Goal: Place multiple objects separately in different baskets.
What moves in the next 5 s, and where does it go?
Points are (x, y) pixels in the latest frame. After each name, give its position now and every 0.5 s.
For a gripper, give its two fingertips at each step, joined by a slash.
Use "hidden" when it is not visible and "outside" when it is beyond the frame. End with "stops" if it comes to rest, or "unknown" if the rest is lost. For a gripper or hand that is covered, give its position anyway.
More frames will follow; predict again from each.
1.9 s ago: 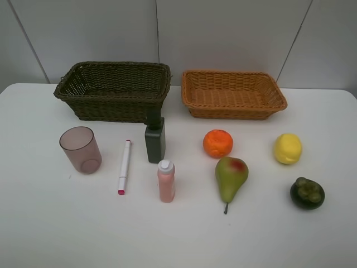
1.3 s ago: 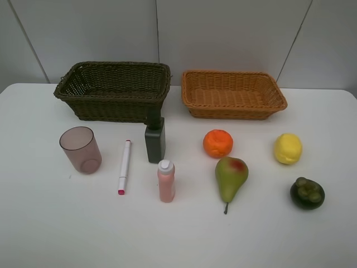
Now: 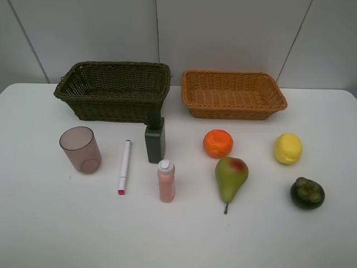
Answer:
yellow lemon: (288, 149) (288, 149) (288, 149) (288, 149) (288, 149) (288, 149) (288, 149) (288, 149) (289, 149) (291, 150) (298, 145)
black robot gripper: outside outside outside outside (305, 76)/(355, 82) (287, 110)/(332, 115) (274, 137)/(315, 142) (268, 147)/(307, 154) (270, 151)/(306, 156) (275, 153)/(306, 154) (281, 149)/(311, 149)

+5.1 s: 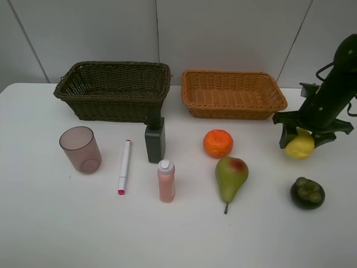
yellow lemon: (300, 143) (307, 109) (295, 58) (276, 63) (258, 84) (255, 89) stops
black robot gripper: (282, 148)/(312, 148) (289, 113)/(322, 112) (278, 58)/(310, 60) (262, 62)/(289, 64) (246, 83)/(270, 85) (243, 87)/(267, 90) (240, 86)/(267, 91) (241, 75)/(273, 79) (268, 66)/(305, 62) (288, 87)/(325, 76) (295, 149)/(328, 142)

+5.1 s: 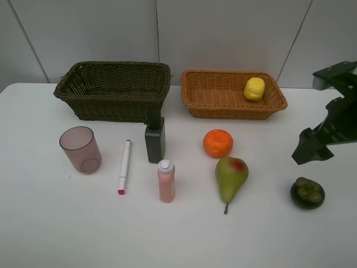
dark mangosteen: (307, 194) (307, 194) (307, 194) (307, 194) (307, 194) (307, 194) (308, 194) (310, 194) (308, 182) (298, 132) (288, 82)
black robot gripper: (297, 164)/(329, 158) (297, 172)/(343, 163) (297, 176)/(347, 175) (296, 184)/(347, 185) (293, 192)/(345, 192) (289, 200)/(337, 202) (288, 202)/(333, 204) (295, 203)/(328, 203) (292, 190)/(325, 191) (282, 140)/(313, 142) (272, 89)/(301, 93)

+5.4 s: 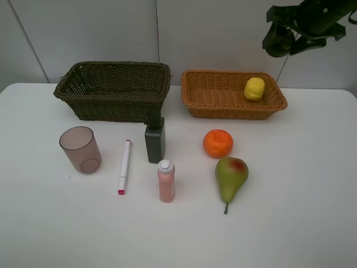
dark mangosteen: (279, 42) (264, 65) (250, 83) (239, 87) (227, 89) (221, 86) (213, 86) (207, 87) stops
black robot gripper: (264, 48)/(291, 54) (251, 69)/(275, 74) (240, 85)/(262, 90) (230, 85)/(256, 91) (225, 85)/(254, 92) (225, 85)/(255, 92) (222, 88)/(256, 92) (210, 100)/(245, 98) (207, 127)/(241, 121) (205, 139)/(239, 133) (204, 150)/(237, 143)

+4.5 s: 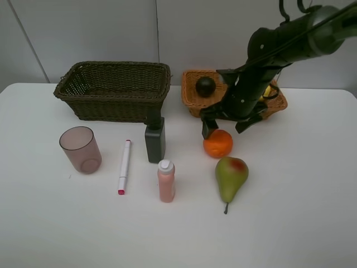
orange tangerine: (218, 143) (219, 143) (221, 143) (223, 142) (224, 131) (227, 101) (233, 76) (240, 70) (239, 74) (238, 78) (232, 89)
black robot gripper: (205, 138)/(239, 132) (204, 150)/(237, 143) (206, 149)/(238, 143) (208, 149)/(238, 143) (209, 138)/(239, 131) (212, 106)/(242, 99) (217, 79)/(247, 73) (226, 76)/(252, 70) (225, 78)/(251, 72) (225, 81)/(252, 74) (225, 83)/(254, 75)

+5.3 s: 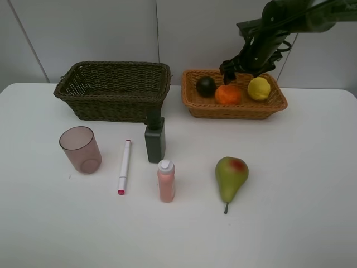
green pear with red blush: (231, 178) (231, 178) (231, 178) (231, 178) (230, 178) (230, 179) (229, 179) (229, 179) (231, 179) (233, 150) (235, 121)
black robot gripper: (225, 84)/(255, 76) (243, 71)/(277, 65) (248, 76)/(287, 72) (243, 117)/(283, 114) (231, 155)/(270, 153) (213, 167)/(252, 166) (208, 178)/(247, 177) (211, 180)/(246, 178) (213, 180)/(247, 178) (216, 153)/(250, 148) (219, 127)/(253, 118)

